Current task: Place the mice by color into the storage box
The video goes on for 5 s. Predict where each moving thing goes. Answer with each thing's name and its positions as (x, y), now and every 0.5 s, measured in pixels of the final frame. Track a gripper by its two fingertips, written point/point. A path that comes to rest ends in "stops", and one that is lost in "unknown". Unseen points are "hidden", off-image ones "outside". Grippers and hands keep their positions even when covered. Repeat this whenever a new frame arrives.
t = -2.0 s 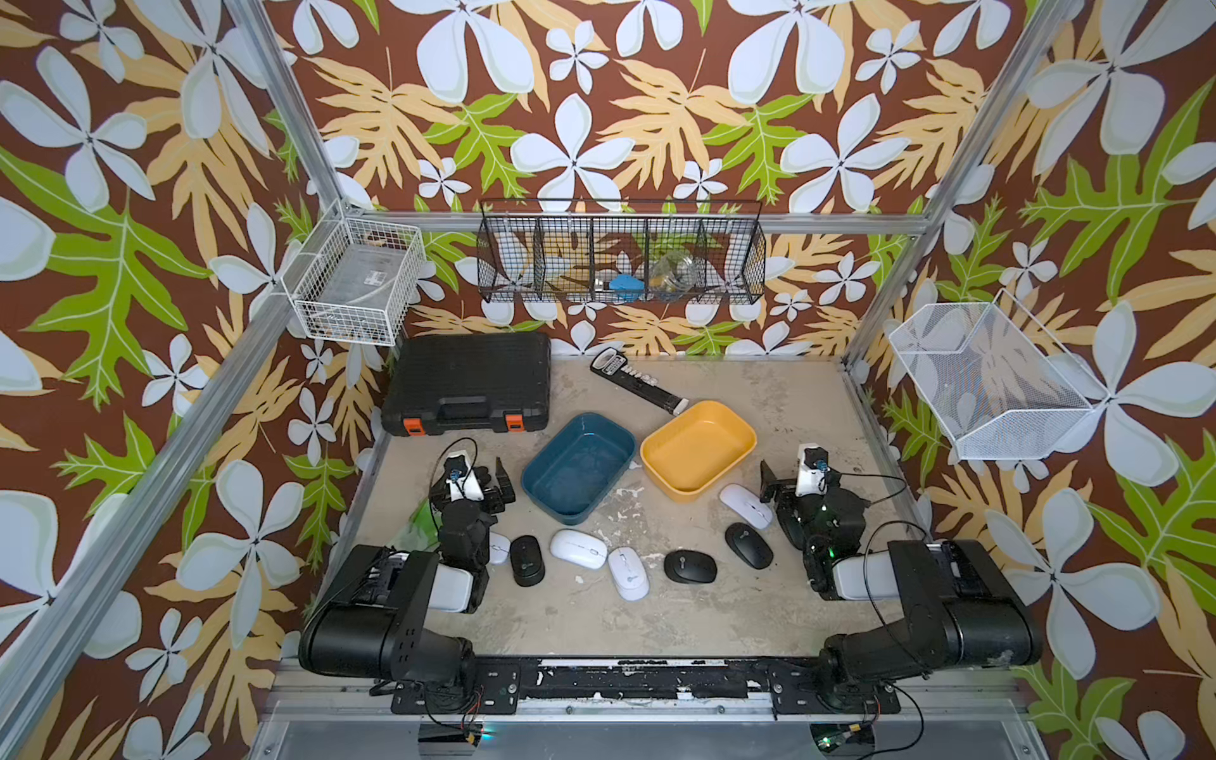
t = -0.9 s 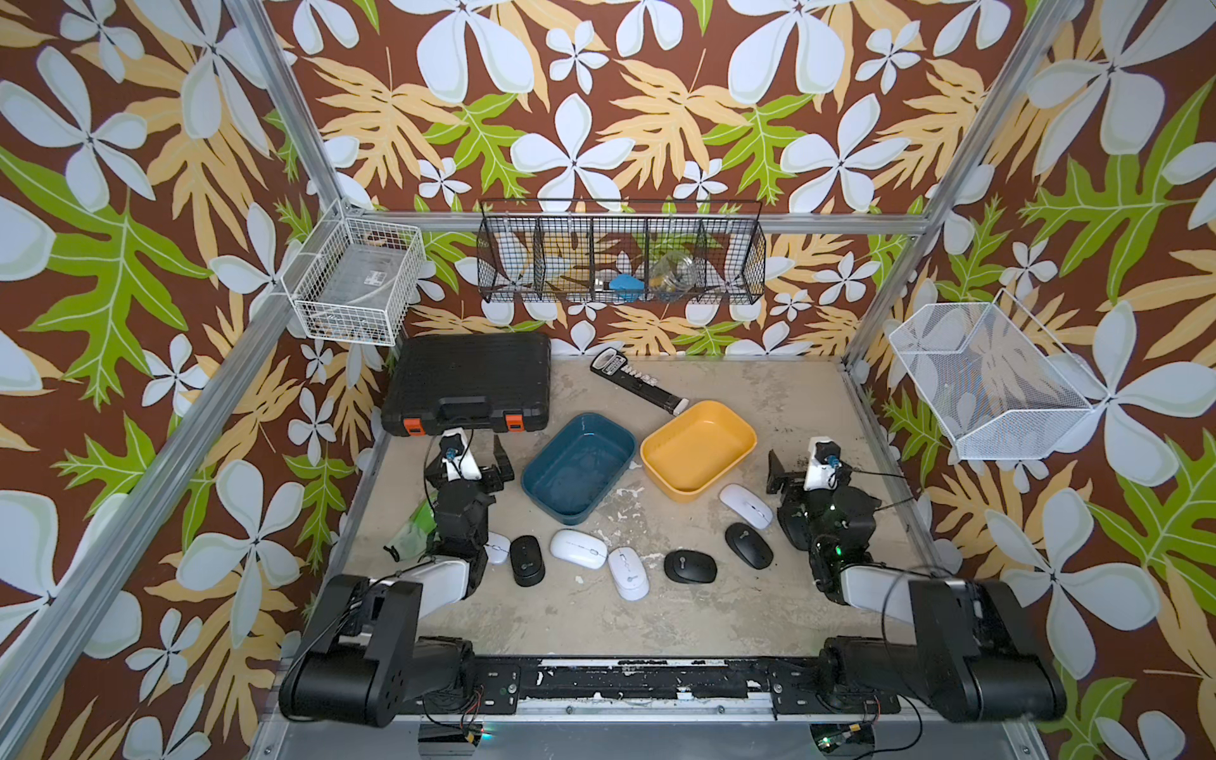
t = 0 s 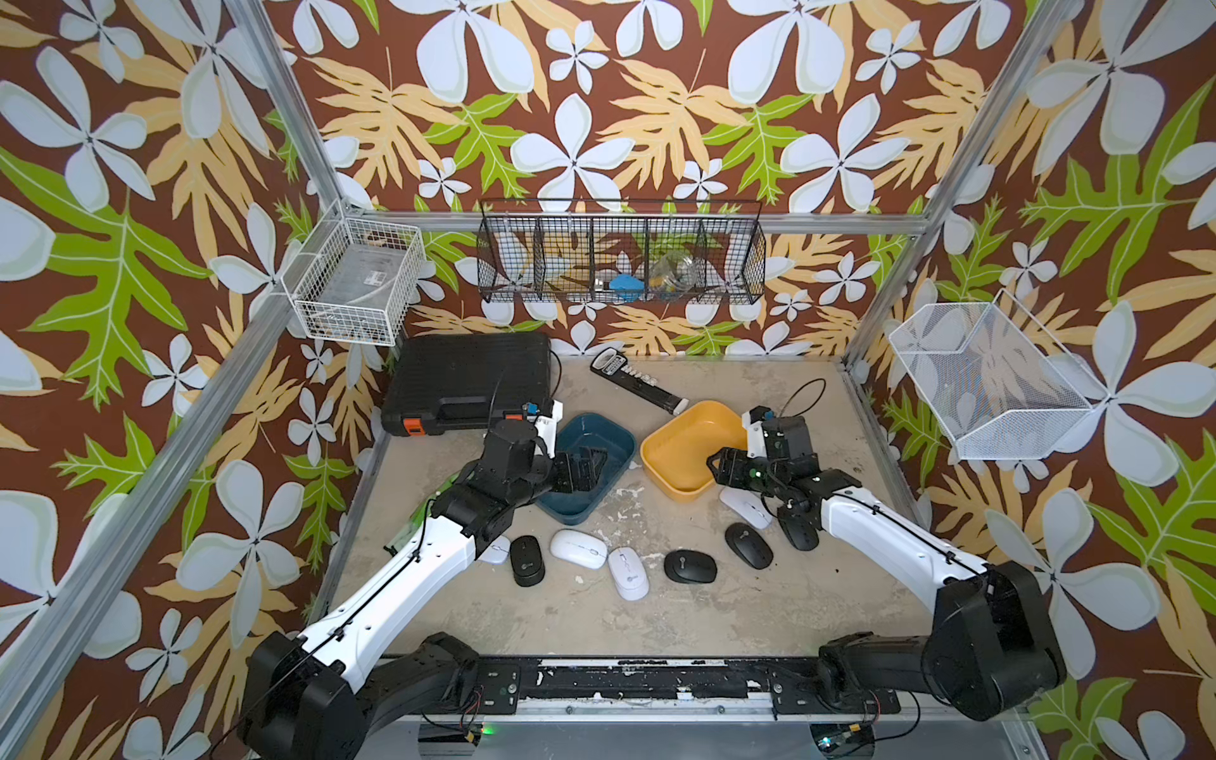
teal storage box: (578, 467) (578, 467) (578, 467) (578, 467) (578, 467) (578, 467) (578, 467) (579, 468) (582, 472) (594, 479) (600, 481)
robot's left gripper: (562, 451)/(605, 453) (567, 466)/(608, 468) (572, 457)/(613, 460) (565, 457)/(608, 460) (562, 467)/(605, 471) (558, 475)/(600, 478) (565, 468)/(607, 471) (570, 479)/(588, 479) (576, 502)/(581, 502) (620, 508)/(625, 508) (629, 483)/(639, 481)
robot's right gripper: (708, 461)/(734, 465) (709, 471)/(730, 476) (714, 449)/(735, 453) (659, 476)/(661, 476) (685, 509)/(687, 509) (746, 481)/(748, 481) (743, 469)/(745, 469) (723, 456)/(725, 456) (722, 473)/(724, 473) (733, 474)/(735, 474) (680, 486)/(682, 486)

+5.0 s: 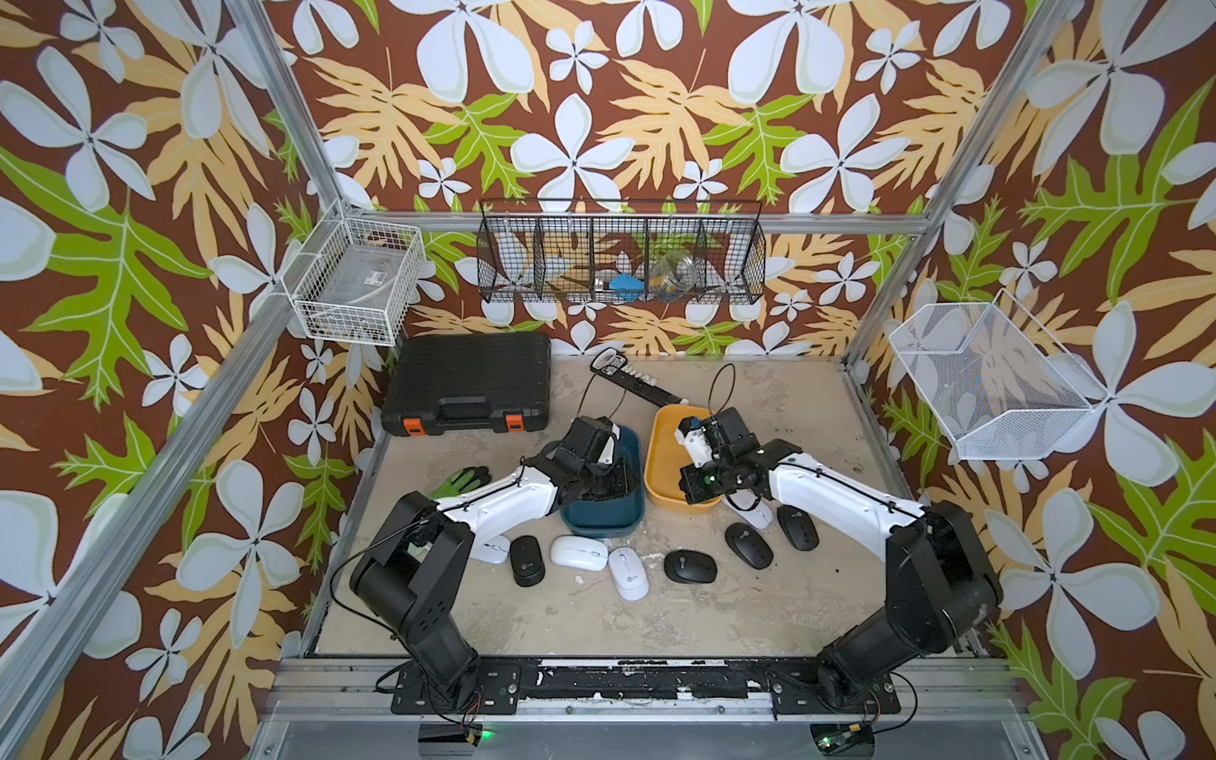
black mouse: (798, 526) (798, 526) (798, 526) (798, 526) (802, 522) (807, 513) (814, 492) (814, 484) (790, 469) stops
robot's left gripper: (629, 483)/(639, 481) (592, 465)/(620, 462) (574, 464)/(611, 467) (574, 488)/(607, 493) (573, 489)/(606, 495) (574, 491)/(606, 497) (571, 496)/(604, 502) (571, 487)/(604, 494) (566, 491)/(600, 498) (564, 498)/(599, 504) (565, 506)/(599, 513)
robot's right gripper: (680, 486)/(682, 486) (679, 511)/(680, 510) (763, 476)/(793, 481) (778, 519)/(780, 520) (785, 548)/(787, 549) (810, 527)/(812, 529) (826, 512)/(828, 513) (839, 499)/(841, 500) (807, 463)/(809, 464) (801, 444)/(828, 456) (768, 461)/(798, 464)

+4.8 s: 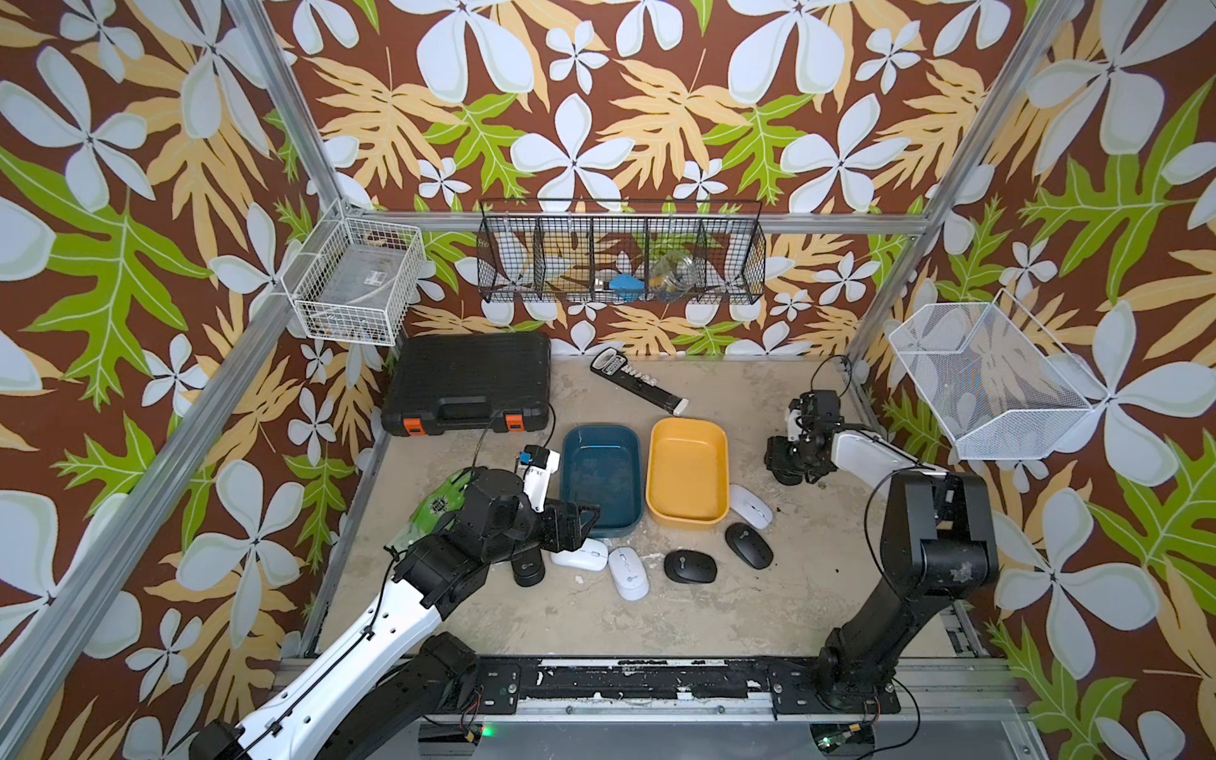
black mouse: (785, 465) (783, 464) (781, 460) (779, 457) (736, 470) (683, 488) (672, 491) (671, 490) (663, 496) stops
robot's right gripper: (766, 459)/(795, 463) (770, 464)/(801, 466) (766, 464)/(791, 466) (770, 459)/(797, 464) (668, 481)/(691, 483) (657, 493)/(680, 499) (653, 479)/(677, 487) (655, 489)/(678, 497) (647, 483)/(677, 493) (712, 492)/(719, 494) (735, 559)/(737, 559)

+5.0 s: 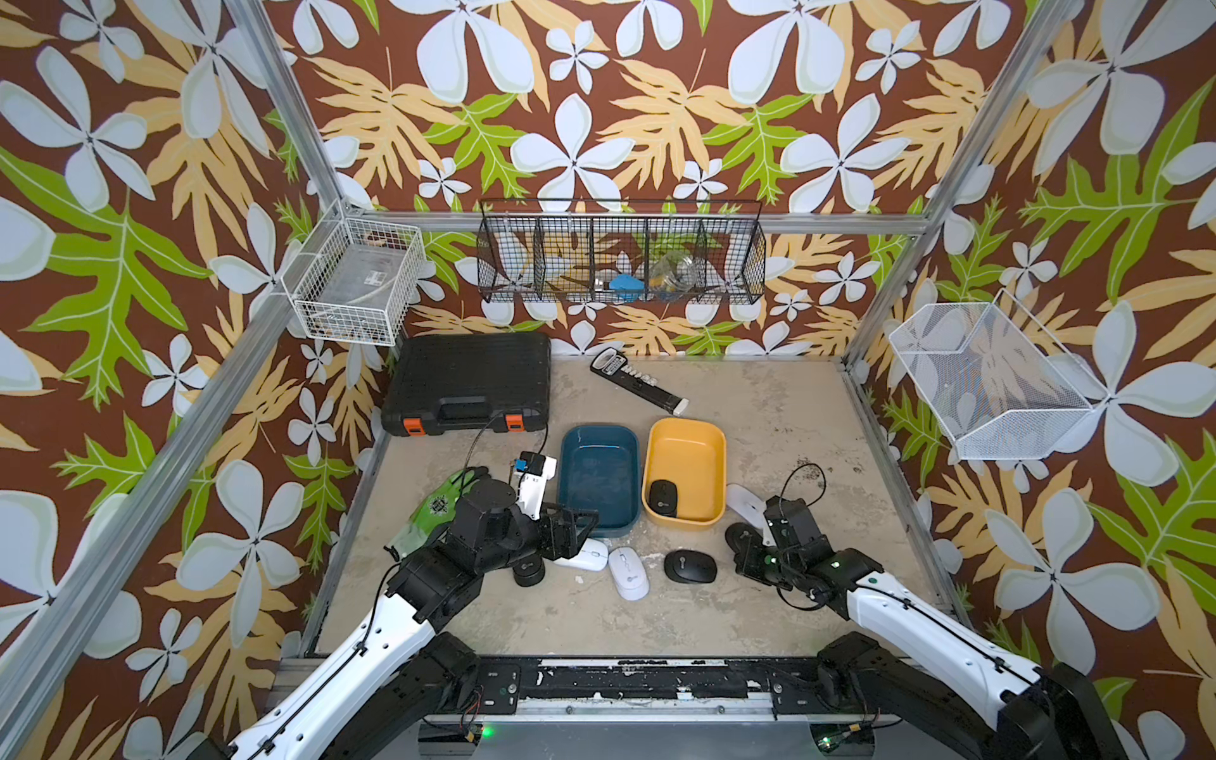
black mouse: (747, 543) (747, 529) (747, 514) (747, 511) (747, 511) (750, 510) (754, 508) (752, 501) (724, 481) (687, 496) (690, 499)
flat white mouse: (749, 505) (745, 492) (742, 479) (741, 477) (741, 477) (741, 477) (741, 477) (741, 477) hidden hidden hidden
robot's right gripper: (735, 559)/(737, 559) (762, 550)/(764, 551) (769, 511)/(771, 512) (744, 510)/(776, 528) (736, 509)/(770, 526) (731, 507)/(767, 521) (746, 515)/(776, 524) (752, 505)/(782, 513) (692, 483)/(722, 484) (675, 504)/(704, 506) (678, 496)/(706, 498)

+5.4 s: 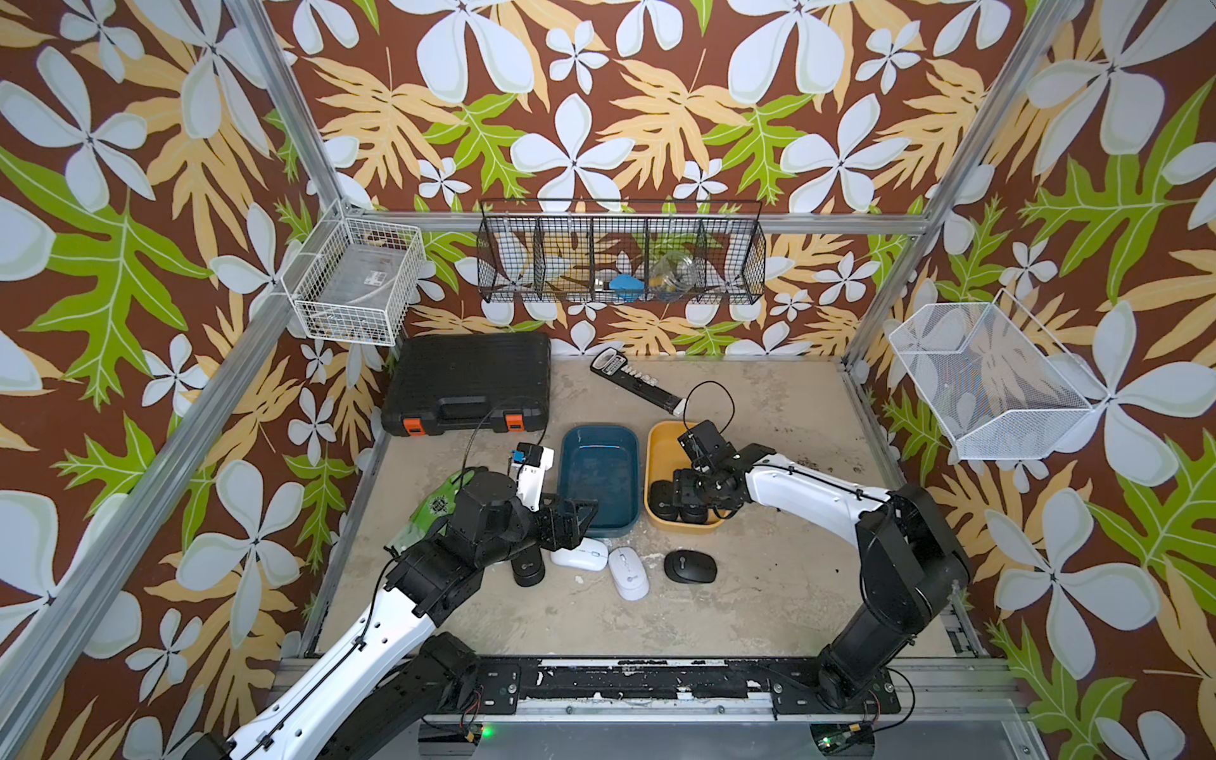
robot's left gripper: (561, 498)/(598, 506) (554, 507)/(594, 510) (523, 539)/(570, 527) (512, 556)/(558, 541) (510, 560)/(554, 545) (515, 569)/(557, 556) (522, 572)/(555, 564) (529, 550)/(558, 541) (600, 482)/(630, 478) (669, 461)/(698, 462) (664, 464)/(692, 468)
robot's right gripper: (677, 494)/(712, 497) (668, 466)/(705, 471) (667, 495)/(703, 495) (672, 508)/(709, 505) (675, 518)/(711, 515) (675, 518)/(711, 515) (675, 519)/(710, 516) (676, 521)/(711, 518) (713, 496)/(749, 502) (733, 491)/(769, 500) (735, 499)/(771, 507)

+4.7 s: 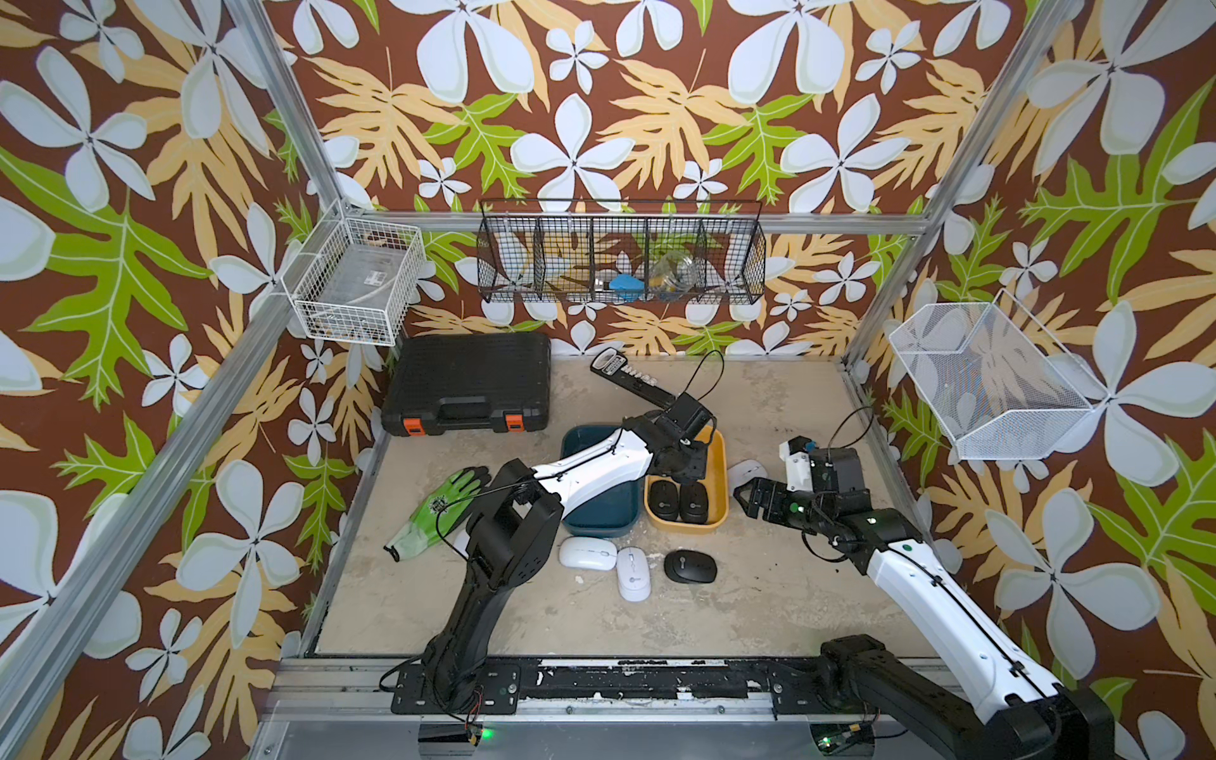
robot's left gripper: (674, 462)/(703, 465) (662, 460)/(689, 463) (656, 463)/(690, 465) (663, 448)/(701, 448) (615, 471)/(657, 476) (565, 483)/(608, 496) (547, 483)/(593, 497) (547, 492)/(593, 505) (560, 510)/(603, 525) stops
robot's right gripper: (735, 492)/(771, 501) (735, 503)/(771, 511) (735, 506)/(770, 514) (733, 507)/(765, 514) (694, 485)/(703, 486) (681, 473)/(687, 473) (679, 461)/(686, 462) (676, 447)/(696, 448) (665, 522)/(684, 516) (635, 586)/(658, 575) (653, 571)/(667, 567)

